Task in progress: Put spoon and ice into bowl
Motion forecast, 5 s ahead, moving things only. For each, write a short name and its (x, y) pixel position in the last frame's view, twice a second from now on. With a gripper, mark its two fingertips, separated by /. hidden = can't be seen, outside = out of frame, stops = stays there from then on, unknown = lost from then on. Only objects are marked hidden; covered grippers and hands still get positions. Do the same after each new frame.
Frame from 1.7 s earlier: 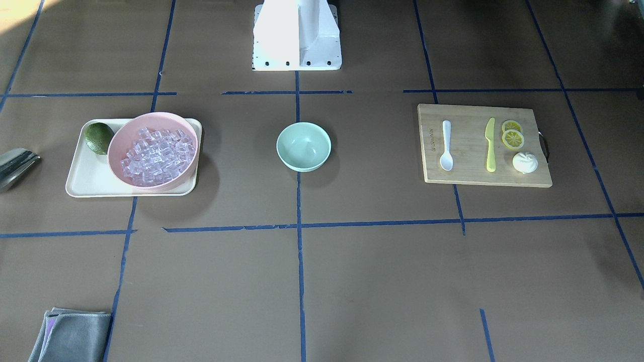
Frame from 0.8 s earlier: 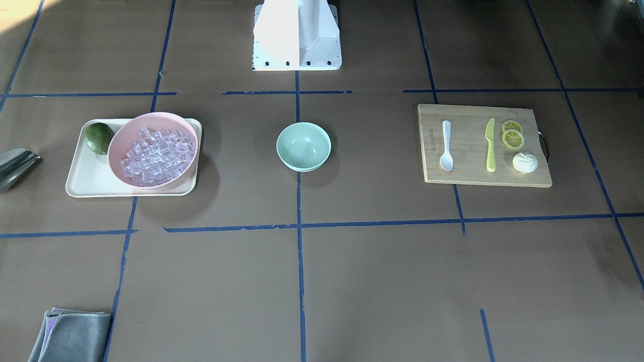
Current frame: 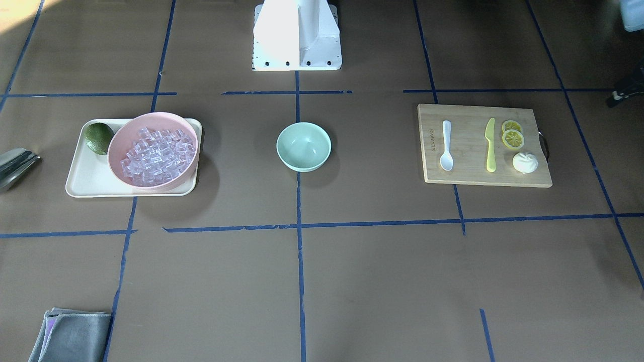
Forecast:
white plastic spoon: (447, 148) (447, 148) (447, 148) (447, 148) (447, 148) (447, 148) (447, 148) (447, 148) (446, 148) (439, 146) (432, 144)
robot's left gripper: outside/(610, 105) (542, 135)/(509, 128) (472, 144)/(440, 137) (467, 145)/(437, 140) (463, 143)/(434, 139) (456, 142)/(431, 138) (455, 143)/(431, 139) (454, 143)/(433, 140) (448, 143)/(439, 142) (445, 142)/(439, 141) (436, 139)/(430, 138)

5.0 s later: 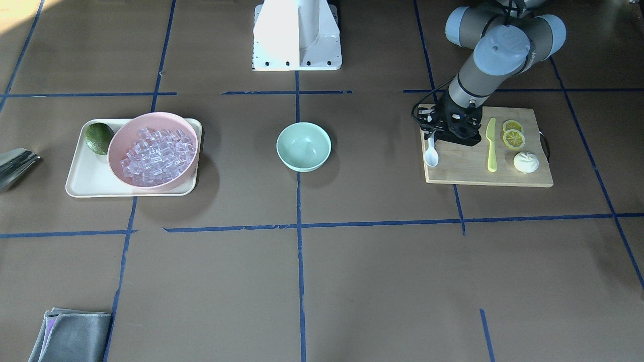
white plastic spoon: (432, 144) (370, 138) (336, 137) (322, 140) (308, 143) stops
robot's left gripper: (433, 139)/(427, 138) (375, 135)/(368, 134) (324, 128)/(318, 127) (311, 127)/(304, 126) (310, 128)/(302, 127) (320, 128)/(294, 124) (371, 137)/(343, 134) (442, 135)/(413, 131) (479, 127)/(444, 126) stops
robot's right gripper: outside outside outside outside outside outside (40, 125)/outside (145, 136)/(102, 143) (176, 147)/(136, 153) (174, 155)/(135, 159) (172, 154)/(137, 158)

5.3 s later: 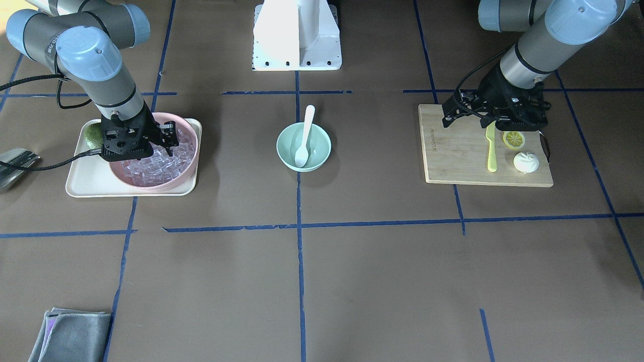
clear ice cube: (159, 153) (159, 153) (193, 138) (231, 125) (268, 130) (297, 136) (300, 141) (303, 153) (305, 163) stops
robot's left gripper: (479, 126)/(444, 125) (479, 126)/(444, 125) (479, 124)/(444, 123) (486, 118)/(452, 117) (488, 118)/(453, 117) (488, 117)/(453, 116) (487, 118)/(452, 117) (490, 121)/(455, 120) (501, 121)/(466, 119) (557, 119)/(520, 114) (617, 123)/(581, 115)
robot's right gripper: (171, 154)/(141, 157) (164, 155)/(151, 157) (180, 141)/(170, 143) (243, 122)/(233, 124) (294, 134)/(286, 135) (303, 137)/(294, 138) (305, 142)/(296, 143) (315, 141)/(288, 145) (257, 147)/(220, 149) (133, 157)/(93, 162) (33, 156)/outside

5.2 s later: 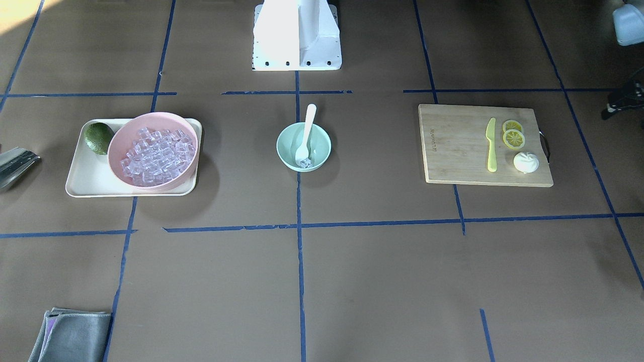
robot's left gripper: (639, 126)/(603, 117) outside outside outside outside outside/(641, 112) outside/(638, 109) outside/(638, 109) outside outside/(641, 107) outside/(638, 106)

